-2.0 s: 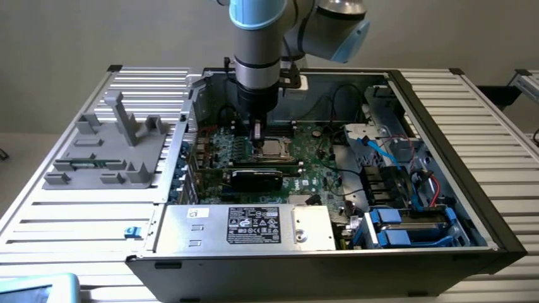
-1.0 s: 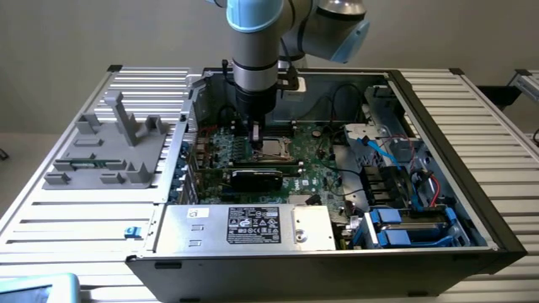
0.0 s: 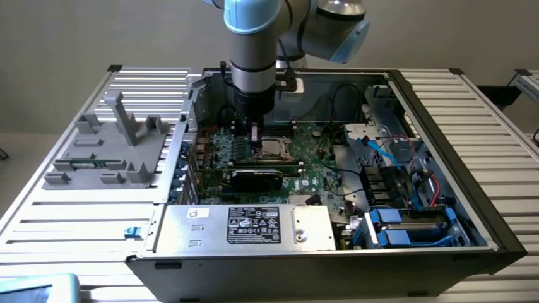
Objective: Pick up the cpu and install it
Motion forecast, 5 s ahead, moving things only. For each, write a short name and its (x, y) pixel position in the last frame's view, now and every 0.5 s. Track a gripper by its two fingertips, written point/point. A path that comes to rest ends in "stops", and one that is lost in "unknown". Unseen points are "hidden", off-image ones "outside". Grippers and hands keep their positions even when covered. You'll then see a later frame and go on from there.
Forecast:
thin metal CPU socket lever: (253, 149) (253, 149) (252, 148) (252, 146) (251, 144) (251, 142) (250, 139) stops
gripper: (256, 147)/(256, 147) (255, 147)/(255, 147) (253, 147)/(253, 147) (250, 146)/(250, 146) (248, 144)/(248, 144) (246, 140)/(246, 139) (245, 134)/(245, 134) (244, 127)/(244, 127) (242, 124)/(242, 124) (238, 121)/(238, 121) (236, 119)/(236, 119)

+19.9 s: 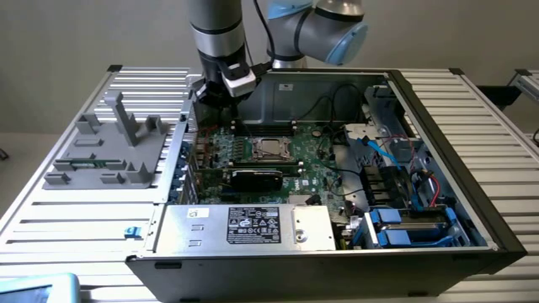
thin metal CPU socket lever: (249, 136) (249, 136) (249, 136) (249, 136) (249, 135) (250, 134) (252, 132) (254, 131) (259, 131) stops
gripper: (234, 114)/(234, 114) (233, 116)/(234, 116) (234, 117)/(234, 117) (234, 116)/(235, 116) (235, 117)/(236, 116) (238, 116)/(239, 116) (243, 116)/(244, 116) (248, 115)/(249, 115) stops

